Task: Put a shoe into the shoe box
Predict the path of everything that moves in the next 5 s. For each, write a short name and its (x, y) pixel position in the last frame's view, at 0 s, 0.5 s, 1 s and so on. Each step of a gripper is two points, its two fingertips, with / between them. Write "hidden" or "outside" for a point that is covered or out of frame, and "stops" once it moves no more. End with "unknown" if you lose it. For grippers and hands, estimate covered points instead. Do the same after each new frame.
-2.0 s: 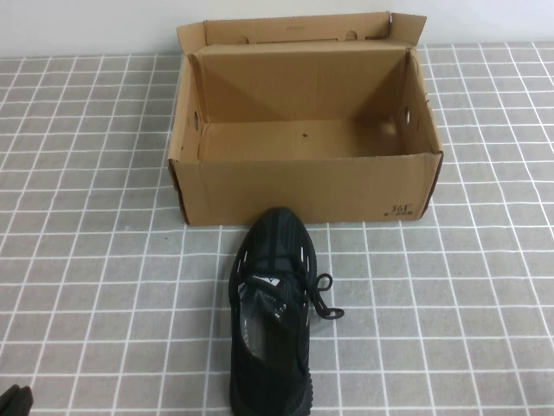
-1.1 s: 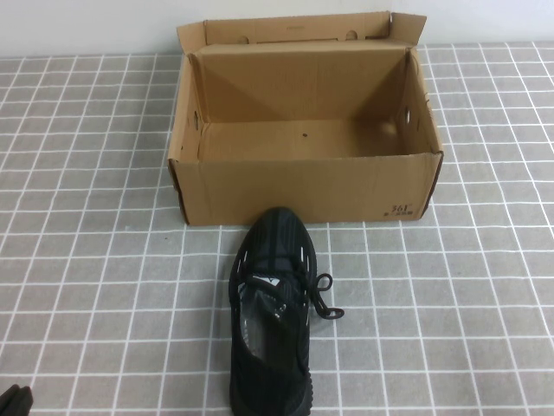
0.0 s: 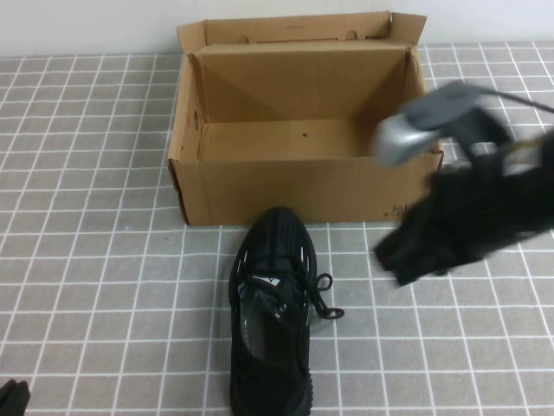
black sneaker: (272, 315) (272, 315) (272, 315) (274, 315) (278, 292) (279, 232) (266, 185) (260, 152) (276, 134) (290, 128) (295, 123)
robot's left gripper: (16, 390)/(16, 390) (16, 390)/(16, 390) (16, 390)/(16, 390) (15, 390)/(15, 390) (15, 390)/(15, 390) (17, 381)/(17, 381) outside (14, 269)/(14, 269) (135, 136)/(135, 136) (251, 104)/(290, 148) (246, 94)/(302, 144)
robot's right gripper: (381, 261)/(381, 261) (252, 312)/(270, 276) (265, 296)/(279, 258) (265, 282)/(272, 264) (275, 267)/(275, 266) (278, 169)/(278, 168) (287, 105)/(288, 104) (265, 67)/(266, 67) (304, 48)/(305, 47) (310, 54)/(311, 54) (310, 55)/(311, 54)

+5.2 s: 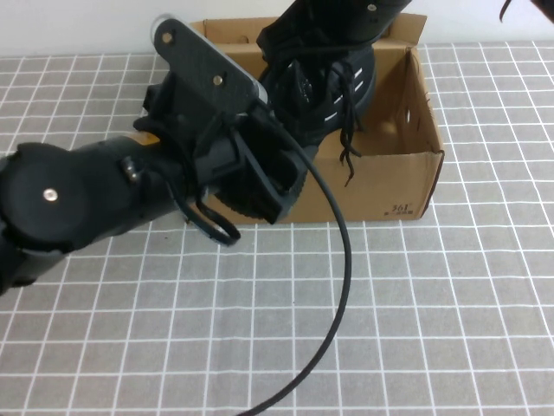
black sneaker: (297, 120) (303, 110) (308, 105) (313, 98) (320, 86) (318, 89) (305, 108) (292, 127) (272, 110) (264, 62) (288, 71)
robot's left gripper: (249, 104)/(303, 151) (242, 95)/(289, 133) (251, 101)/(284, 132) (260, 96)/(293, 126) (258, 94)/(290, 124) (265, 97)/(277, 108) (272, 107)/(274, 109) (270, 103)/(271, 105) (275, 53)/(276, 55) (264, 20)/(265, 21) (296, 25)/(297, 26)
robot's right gripper: (309, 55)/(310, 55) (304, 57)/(305, 56) (303, 58)/(304, 58) (307, 56)/(308, 56) (308, 54)/(309, 53) (306, 54)/(307, 53) (292, 57)/(311, 48) (321, 32)/(347, 17) outside outside outside

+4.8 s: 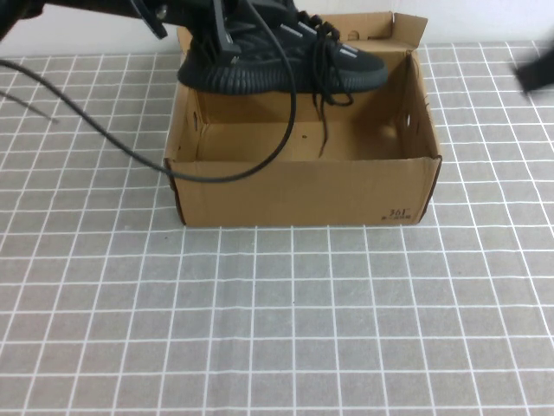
black sneaker: (277, 57) (299, 87) (301, 100) (304, 112) (305, 124) (301, 134) stops
robot's left gripper: (280, 10)/(280, 11) (296, 42)/(297, 44) (302, 65)/(302, 66) (304, 84)/(304, 85) (296, 94)/(297, 95) (272, 60)/(287, 79) (268, 76)/(301, 82) (270, 95)/(306, 99) (272, 126)/(306, 128) (280, 130)/(313, 130) (295, 126)/(305, 126)

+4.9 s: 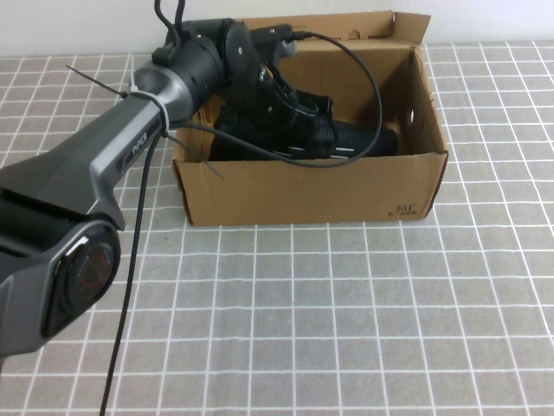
black sneaker: (301, 137) (303, 131) (304, 126) (307, 127) stops
robot's left gripper: (289, 131)/(309, 130) (299, 116)/(300, 116) (309, 89)/(310, 89) (311, 86)/(311, 86) (299, 110)/(320, 114) (296, 65)/(333, 72) (266, 10)/(267, 11) outside outside (9, 285)/(9, 285) (67, 367)/(67, 367)

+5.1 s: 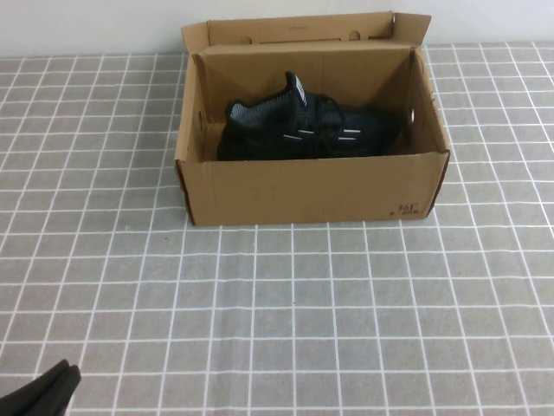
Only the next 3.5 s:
robot's left gripper: (69, 371)/(69, 371) (71, 376)/(71, 376) (71, 376)/(71, 376) (71, 376)/(71, 376) (71, 376)/(71, 376) (71, 376)/(71, 376) (71, 376)/(71, 376) (4, 365)/(4, 365)

